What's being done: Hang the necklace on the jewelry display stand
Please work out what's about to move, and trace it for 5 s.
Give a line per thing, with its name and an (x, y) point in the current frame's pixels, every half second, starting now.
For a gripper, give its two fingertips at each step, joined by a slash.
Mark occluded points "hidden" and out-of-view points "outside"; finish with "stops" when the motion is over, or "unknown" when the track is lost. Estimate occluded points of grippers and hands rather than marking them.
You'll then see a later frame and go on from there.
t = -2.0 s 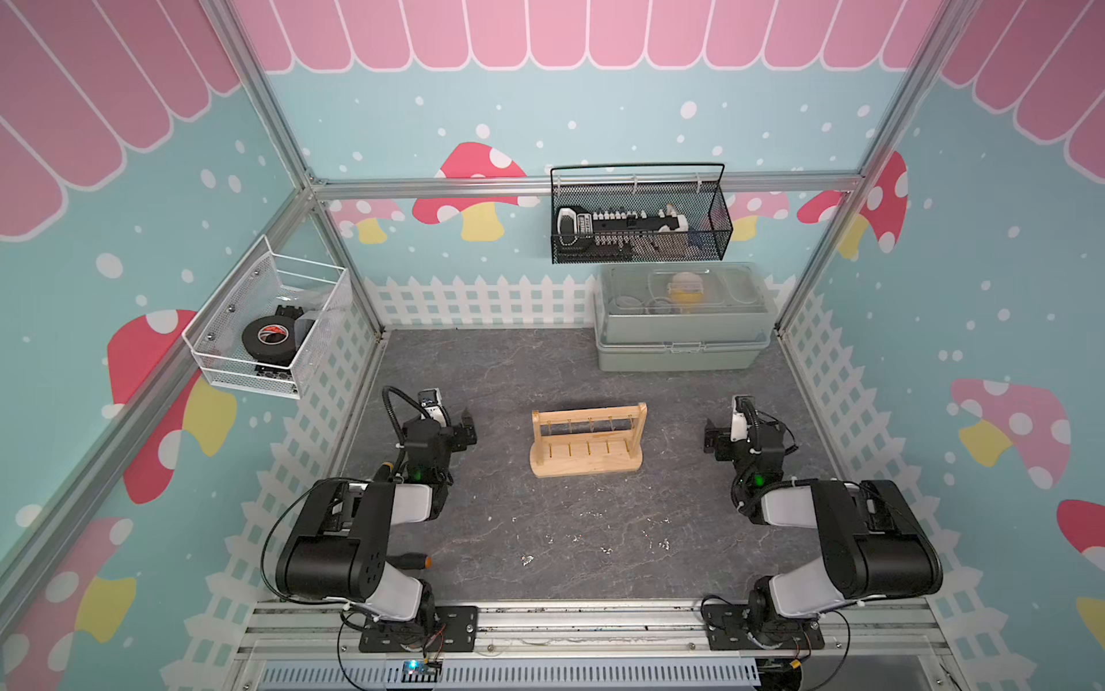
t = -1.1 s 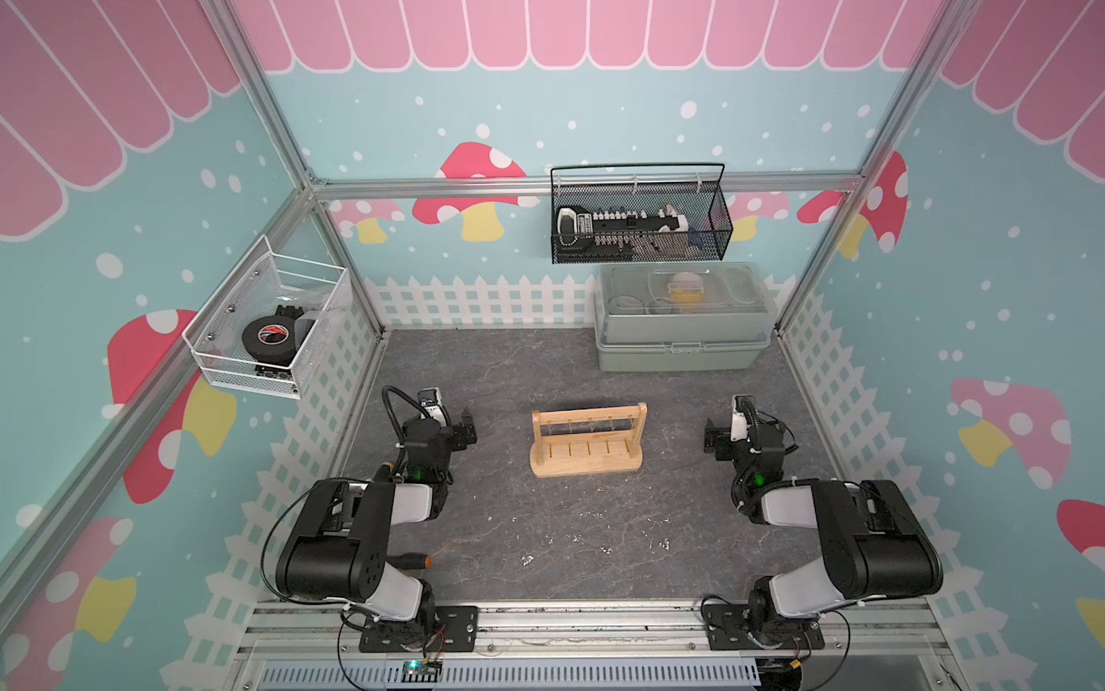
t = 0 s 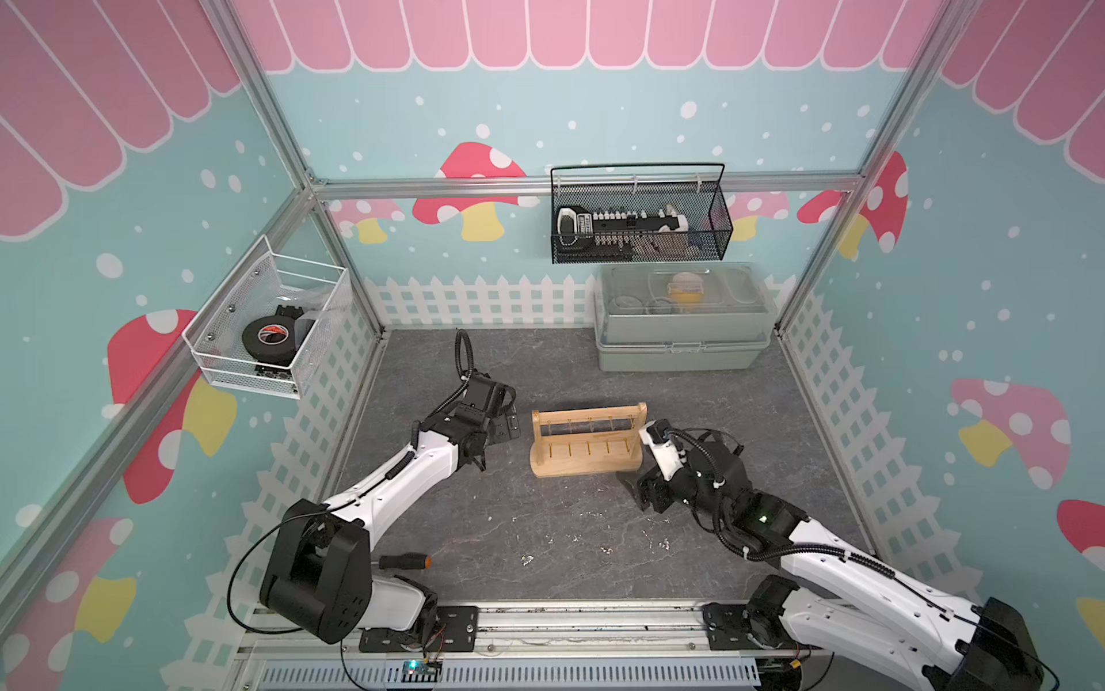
robot's left gripper: (466, 428)/(508, 419) (461, 447)/(501, 432) (443, 458)/(480, 435) (443, 458)/(480, 435) (444, 458)/(481, 435) (444, 457)/(481, 434) (451, 460)/(488, 438) (495, 513)/(523, 507) (510, 546)/(524, 545) (520, 550)/(528, 548) (522, 554)/(525, 553)
robot's right gripper: (616, 473)/(643, 455) (543, 519)/(563, 496) (536, 536)/(547, 522) (540, 540)/(547, 529) (540, 539)/(544, 534) (542, 537)/(542, 537) (532, 515)/(532, 515) (563, 510)/(572, 503) (569, 504)/(577, 498) (577, 495)/(585, 491) (581, 486)/(588, 482)

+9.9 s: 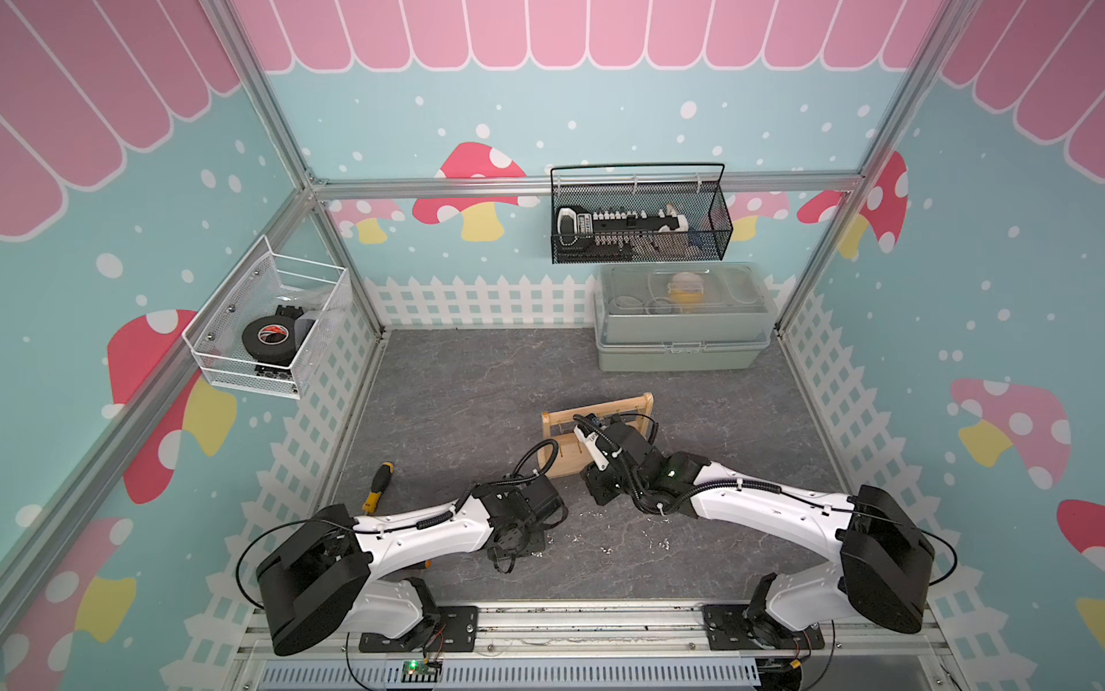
thin silver necklace: (537, 553) (542, 541) (543, 520) (544, 506) (544, 503) (543, 502) (541, 501) (540, 501) (540, 501) (540, 496) (545, 484)
robot's left gripper: (523, 544)/(524, 544) (529, 524)/(529, 524) (530, 494)/(531, 494) (532, 479)/(533, 479) (534, 473)/(534, 473) (534, 471)/(534, 471) (532, 472)/(533, 471) (532, 472)/(532, 472) (530, 472)/(531, 472) (529, 472)/(530, 472) (526, 480)/(527, 480)
robot's right gripper: (580, 474)/(589, 470) (573, 486)/(581, 480) (562, 505)/(573, 492) (547, 503)/(557, 484) (542, 511)/(552, 491) (536, 509)/(546, 489) (529, 504)/(538, 487) (526, 500)/(530, 491) (528, 498)/(530, 495) (531, 495)/(531, 495) (545, 474)/(545, 474)

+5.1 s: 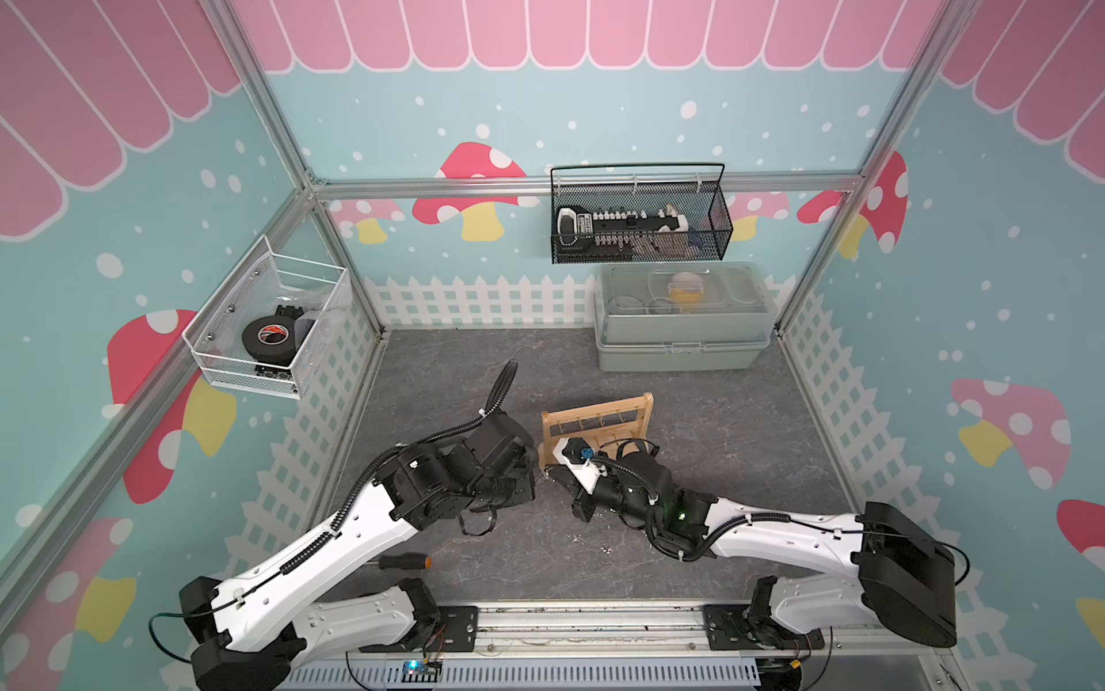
thin silver necklace: (546, 482) (548, 470) (553, 464) (558, 461) stops
robot's left gripper: (526, 483)/(526, 482) (523, 488)/(530, 487) (520, 484)/(534, 480) (525, 456)/(541, 456) (541, 456)/(555, 459) stops
robot's right gripper: (546, 471)/(546, 471) (548, 459)/(548, 459) (552, 448)/(552, 448) stops

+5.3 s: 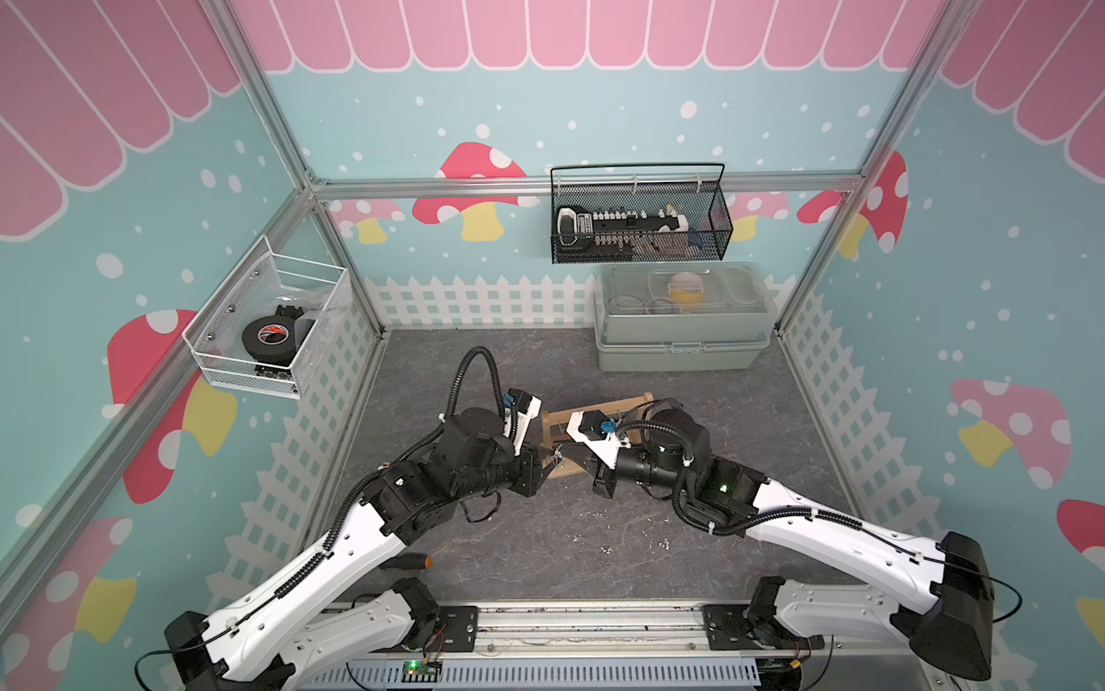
robot's left gripper: (549, 453)/(560, 457) (551, 452)/(561, 455) (555, 453)/(559, 455) (556, 453)/(556, 453) (550, 447)/(550, 447) (556, 444)/(556, 445) (560, 437)/(560, 437) stops
robot's right gripper: (554, 448)/(554, 448) (553, 447)/(553, 447) (551, 447)/(551, 447) (554, 443)/(554, 443) (557, 443)/(558, 443) (564, 441)/(565, 441) (571, 435)/(571, 434) stops

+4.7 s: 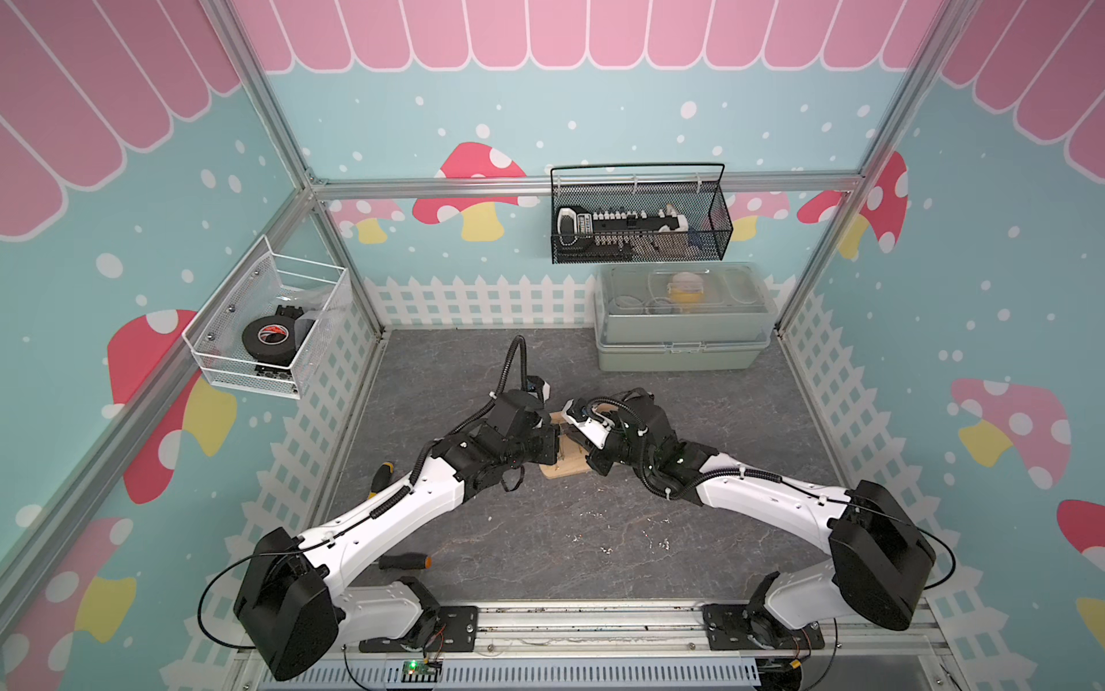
robot's left gripper: (555, 433)/(556, 433) (555, 436)/(555, 436) (550, 438)/(556, 439) (542, 431)/(549, 431) (510, 420)/(521, 419) (496, 452)/(520, 449) (554, 518)/(573, 522) (578, 524)/(590, 526) (575, 529)/(585, 531) stops
robot's right gripper: (568, 434)/(570, 431) (569, 433)/(571, 430) (573, 426)/(575, 422) (578, 423)/(581, 419) (581, 433)/(590, 423) (601, 448)/(615, 437) (631, 461)/(643, 458) (651, 451)/(663, 450) (655, 449)/(667, 448) (654, 443)/(666, 442) (655, 439)/(667, 437)

